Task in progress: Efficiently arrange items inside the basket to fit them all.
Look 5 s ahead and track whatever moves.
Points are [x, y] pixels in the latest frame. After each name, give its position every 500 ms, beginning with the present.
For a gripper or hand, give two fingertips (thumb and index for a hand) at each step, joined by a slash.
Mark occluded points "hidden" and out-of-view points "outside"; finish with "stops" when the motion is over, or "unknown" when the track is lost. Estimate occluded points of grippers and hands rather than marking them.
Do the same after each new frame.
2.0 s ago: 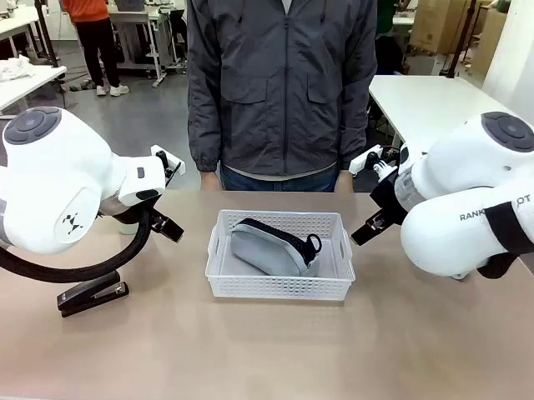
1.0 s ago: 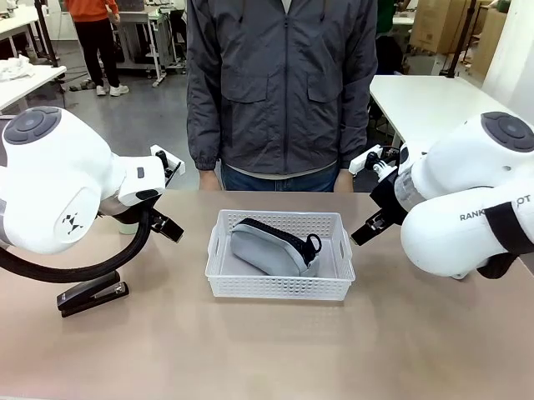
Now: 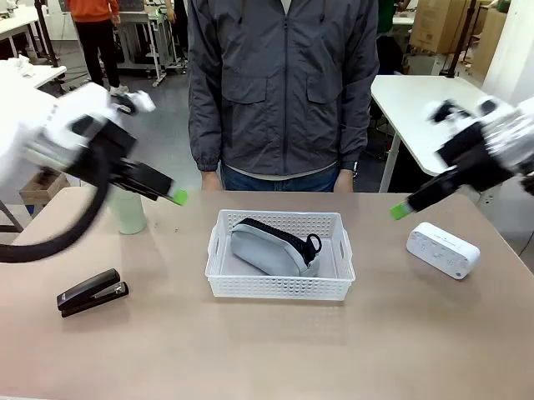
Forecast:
gray zippered pencil case: [275, 249] [275, 249] [277, 246] [292, 238] [314, 247] [319, 248] stops
hand on the left: [223, 197]/[217, 209] [234, 188]/[228, 199] [254, 191]/[248, 208] [272, 202]/[265, 219] [307, 209]/[299, 229] [290, 173]/[284, 184] [266, 172]/[260, 182] [243, 183]/[237, 194] [221, 193]/[214, 206] [221, 194]/[215, 208] [238, 193]/[231, 206]
hand on the right: [333, 195]/[339, 208] [315, 188]/[322, 195] [289, 210]/[299, 217] [289, 223]/[311, 225] [312, 237]/[329, 243] [316, 177]/[322, 185] [316, 171]/[321, 181] [318, 182]/[323, 194] [319, 194]/[326, 207] [322, 196]/[329, 210] [339, 197]/[343, 211]
robot's left gripper: [182, 201]/[159, 196] [1, 149]/[24, 178] outside outside outside stops
robot's right gripper: [412, 203]/[394, 213] [515, 183]/[518, 157] outside outside outside outside outside outside/[519, 173] [510, 204]/[468, 190] [498, 211]/[453, 206] [497, 211]/[452, 206]

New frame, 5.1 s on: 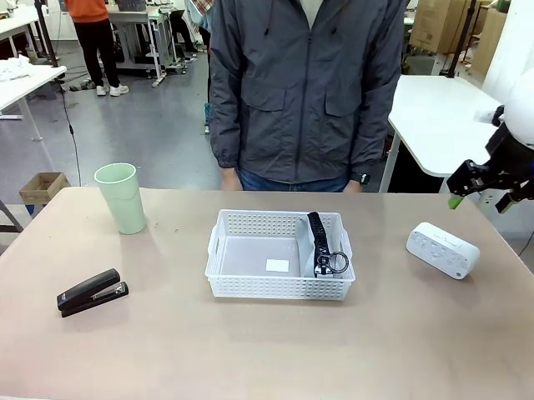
hand on the left: [242, 193]/[234, 206] [229, 196]/[224, 209] [227, 198]/[221, 211] [229, 196]/[224, 210] stops
robot's right gripper: [497, 211]/[452, 206] [486, 204]/[447, 212] [460, 195]/[443, 219] [459, 202]/[444, 225] [455, 211]/[442, 234] [443, 228]/[431, 249] [441, 226]/[429, 247] [443, 240]/[433, 261] [442, 244]/[434, 259] stops

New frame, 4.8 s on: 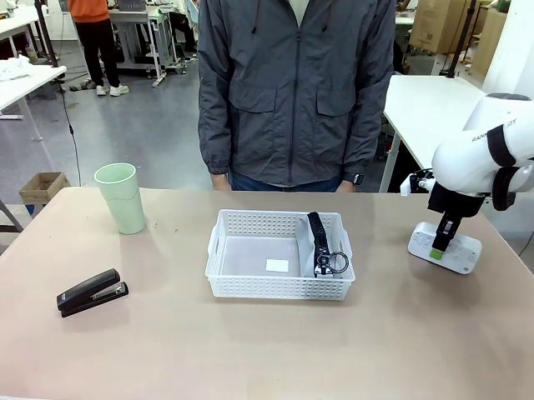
white power strip: [445, 248] [450, 240] [478, 221] [487, 223] [469, 219] [389, 213] [317, 216] [262, 224] [256, 240] [260, 248] [261, 251]
robot's right gripper: [440, 247]/[434, 257] [444, 242]/[437, 251] [474, 216]/[461, 223] [484, 225]/[469, 232] [475, 226]/[458, 230] [385, 208]/[361, 212] [289, 218]/[268, 226] [261, 218]/[245, 227] [261, 238]/[246, 248] [264, 248]/[251, 259] [266, 246]/[250, 259]

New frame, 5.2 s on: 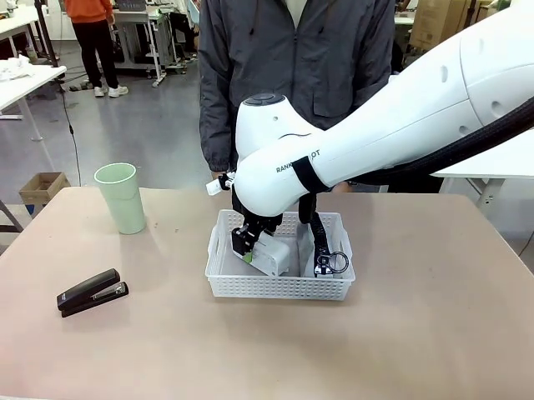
white power strip: [260, 250] [260, 250] [260, 250] [260, 250] [282, 253] [290, 253] stops
hand on the left: [233, 193]/[227, 207] [233, 193]/[227, 207] [238, 197]/[229, 216] [244, 209]/[230, 235] [264, 213]/[262, 233] [264, 188]/[269, 208] [232, 192]/[229, 208] [206, 194]/[201, 207] [200, 194]/[195, 208] [204, 194]/[199, 208] [212, 194]/[206, 209]
hand on the right: [331, 195]/[337, 209] [330, 195]/[336, 209] [299, 197]/[305, 216] [256, 207]/[261, 236] [267, 213]/[276, 244] [274, 195]/[280, 224] [306, 196]/[313, 214] [308, 193]/[315, 207] [310, 194]/[316, 208] [311, 195]/[317, 209] [317, 195]/[323, 209]
robot's left gripper: outside outside outside outside outside outside outside outside outside [47, 214]/[26, 233] [92, 234]/[49, 242]
robot's right gripper: [268, 243]/[247, 260] [290, 215]/[261, 231] [387, 188]/[351, 189] [477, 227]/[457, 202] [507, 271]/[495, 234] [501, 260]/[488, 225] stops

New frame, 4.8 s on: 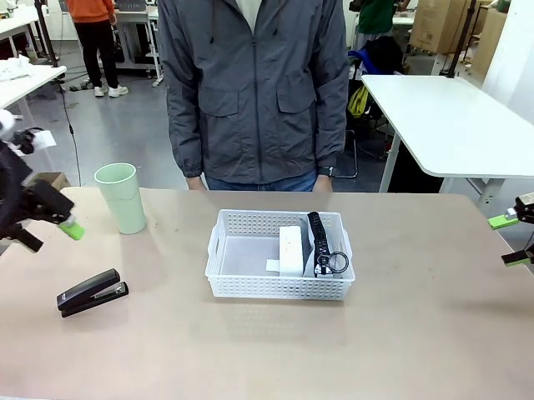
hand on the left: [207, 194]/[202, 208] [219, 195]/[213, 209] [227, 194]/[221, 208] [235, 193]/[229, 207] stops
hand on the right: [312, 195]/[319, 209] [324, 196]/[330, 210] [329, 195]/[335, 210] [334, 195]/[340, 209] stops
robot's left gripper: [79, 236]/[42, 246] [107, 251]/[61, 260] [112, 262]/[66, 271] [114, 264]/[69, 271] [114, 267]/[82, 251] [78, 298]/[77, 269] [58, 302]/[72, 270] [72, 290]/[81, 258] [88, 295]/[96, 264] [91, 312]/[100, 282] [89, 317]/[97, 287]

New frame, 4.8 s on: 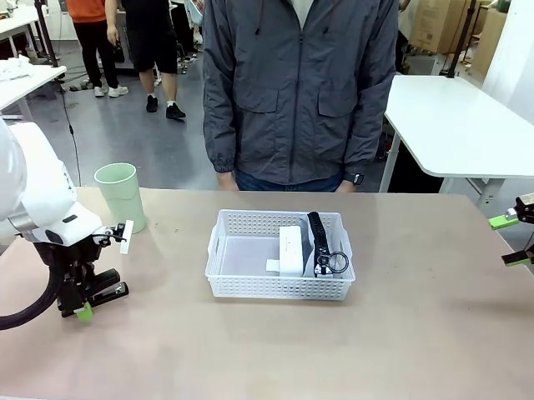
black stapler: [93, 292] [93, 293] [93, 294] [89, 289] [79, 273] [66, 259] [58, 253] [72, 252] [111, 242] [183, 216] [239, 219]
robot's left gripper: [88, 315]/[96, 285] [93, 316]/[99, 286] [98, 302]/[99, 298] [98, 308]/[100, 295] [95, 289]/[97, 277] [61, 270]/[66, 258] [62, 262]/[69, 249] [63, 263]/[67, 257] [113, 257]/[118, 247] [193, 222]/[193, 214] [245, 227]/[244, 220]

